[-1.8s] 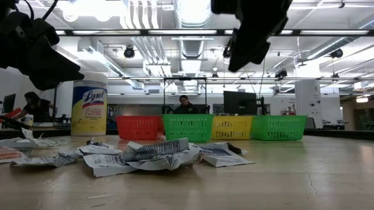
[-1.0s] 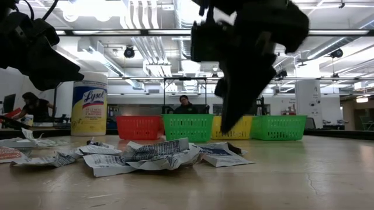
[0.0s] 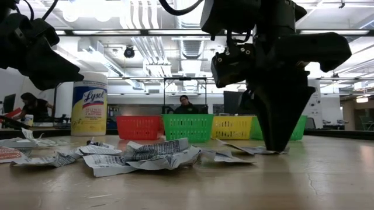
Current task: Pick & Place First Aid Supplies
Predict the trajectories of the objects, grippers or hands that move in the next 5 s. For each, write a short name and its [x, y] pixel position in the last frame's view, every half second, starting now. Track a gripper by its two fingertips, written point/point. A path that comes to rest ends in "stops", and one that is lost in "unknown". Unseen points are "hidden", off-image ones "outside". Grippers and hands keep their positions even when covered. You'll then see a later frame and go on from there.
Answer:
small printed paper packet: [268, 151] [276, 149] [276, 149] [276, 149] [276, 149] [277, 149] [280, 148] [280, 128] [240, 48] [215, 36] [210, 47]
creased white paper packet: [240, 148] [251, 148] [251, 148] [251, 148] [251, 148] [252, 148] [260, 146] [267, 149] stops
robot's right gripper: [277, 153]/[272, 153] [300, 134]/[293, 135] [257, 121]/[255, 122] [268, 128]/[272, 129] [274, 138]/[280, 139] [286, 168]/[292, 165] [289, 158]/[291, 157] [288, 131]/[288, 131] [249, 53]/[249, 53] [204, 23]/[204, 23] [214, 47]/[214, 47]

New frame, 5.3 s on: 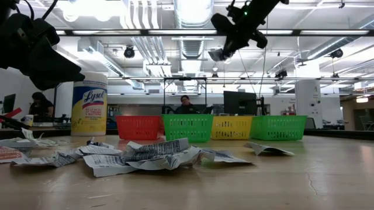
small printed paper packet: [218, 54] [225, 72] [227, 81] [229, 92] [227, 112] hidden hidden hidden hidden hidden hidden
robot's right gripper: [223, 53]/[223, 53] [232, 74]/[232, 74] [232, 80]/[232, 80] [235, 92]/[235, 92] [229, 114]/[229, 114] [228, 120]/[228, 120] [228, 120]/[228, 120] [226, 120]/[230, 121] [228, 109]/[235, 110] [220, 78]/[225, 80] [230, 54]/[233, 57]

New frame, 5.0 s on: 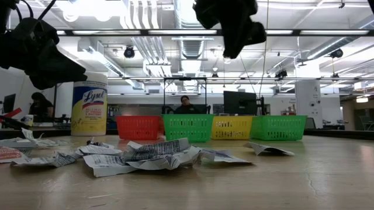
creased white paper packet: [268, 149] [268, 149] [268, 149] [268, 149] [268, 149] [268, 149] [268, 150] [266, 150] [268, 149] [268, 118] [251, 48]
robot's right gripper: [230, 54]/[233, 57] [252, 56]/[253, 60] [259, 82]/[259, 87] [264, 114]/[257, 117] [275, 123]/[262, 125] [263, 127]/[254, 128] [275, 161]/[269, 159] [275, 163]/[271, 161] [275, 162]/[275, 162] [275, 129]/[275, 129] [262, 48]/[262, 48]

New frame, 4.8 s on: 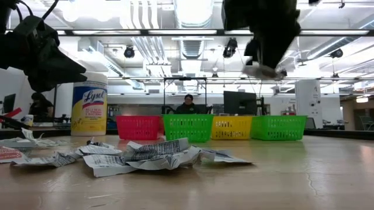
creased white paper packet: [261, 72] [235, 12] [224, 26] [220, 61] [215, 75] [217, 91] [220, 103] hidden hidden hidden hidden
robot's right gripper: [266, 81]/[266, 81] [239, 20]/[239, 20] [228, 28]/[228, 28] [222, 61]/[222, 61] [215, 77]/[215, 77] [217, 86]/[217, 86] [222, 109]/[222, 109] [224, 121]/[224, 121] [225, 121]/[225, 121] [222, 117]/[222, 117] [228, 113]/[227, 112]

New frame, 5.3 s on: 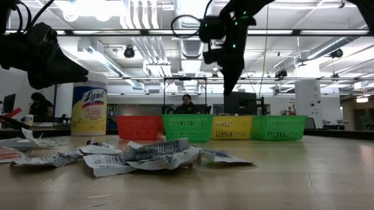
robot's right gripper: [226, 96]/[226, 96] [221, 69]/[221, 70] [224, 49]/[224, 51] outside [224, 1]/[220, 8] [229, 40]/[221, 52] [242, 83]/[229, 96] [239, 122]/[223, 130] [213, 134]/[201, 138] [222, 147]/[212, 149] [229, 158]/[224, 158]

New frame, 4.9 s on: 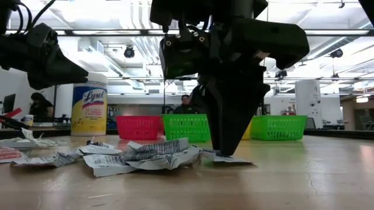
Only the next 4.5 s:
flat white packet with blue print: [224, 157] [234, 154] [275, 143] [262, 99] [238, 50] [223, 45] [222, 64] [221, 87] [219, 101] hidden
robot's right gripper: [229, 157]/[222, 157] [243, 161]/[243, 161] [282, 143]/[281, 143] [269, 103]/[269, 103] [245, 47]/[245, 47] [228, 50]/[228, 50] [229, 60]/[229, 60] [226, 87]/[226, 87] [222, 106]/[222, 106] [225, 117]/[225, 117]

